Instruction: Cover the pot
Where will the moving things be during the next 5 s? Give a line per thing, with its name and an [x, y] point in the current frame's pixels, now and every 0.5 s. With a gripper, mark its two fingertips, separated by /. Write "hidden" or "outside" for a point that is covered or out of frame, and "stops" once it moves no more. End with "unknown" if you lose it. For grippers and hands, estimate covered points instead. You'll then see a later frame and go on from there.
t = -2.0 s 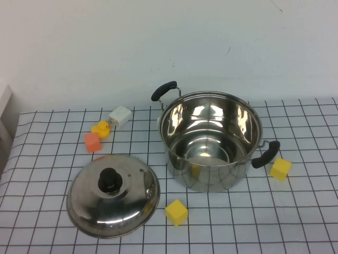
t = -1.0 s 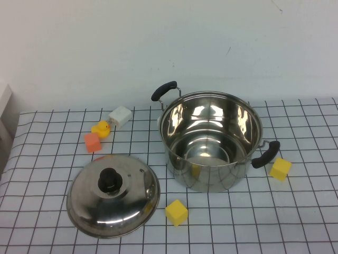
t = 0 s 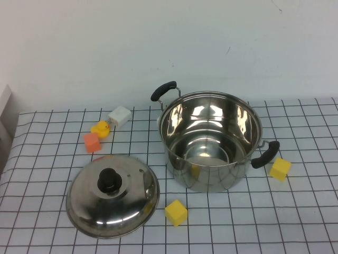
steel pot lid with black knob: [113, 195] [113, 195] [113, 195] [113, 195] [111, 192] [105, 183] [104, 134] [192, 112] [212, 121] [211, 124] [210, 125]
black robot gripper: outside outside [47, 141]/[63, 149] [88, 155]/[115, 162] [102, 164]/[122, 168] [97, 157]/[111, 163] [99, 104]/[112, 114] [199, 84]/[210, 98] [218, 94]/[230, 106] [217, 97]/[230, 108] [216, 97]/[228, 110]

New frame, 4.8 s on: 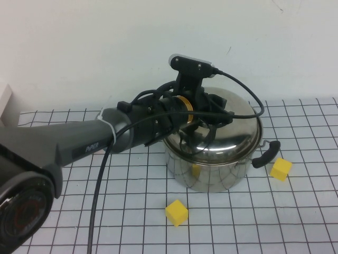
black robot gripper: [215, 98]/[228, 110] [217, 96]/[229, 109] [200, 62]/[216, 80] [130, 14]/[140, 31] outside outside outside outside outside outside outside

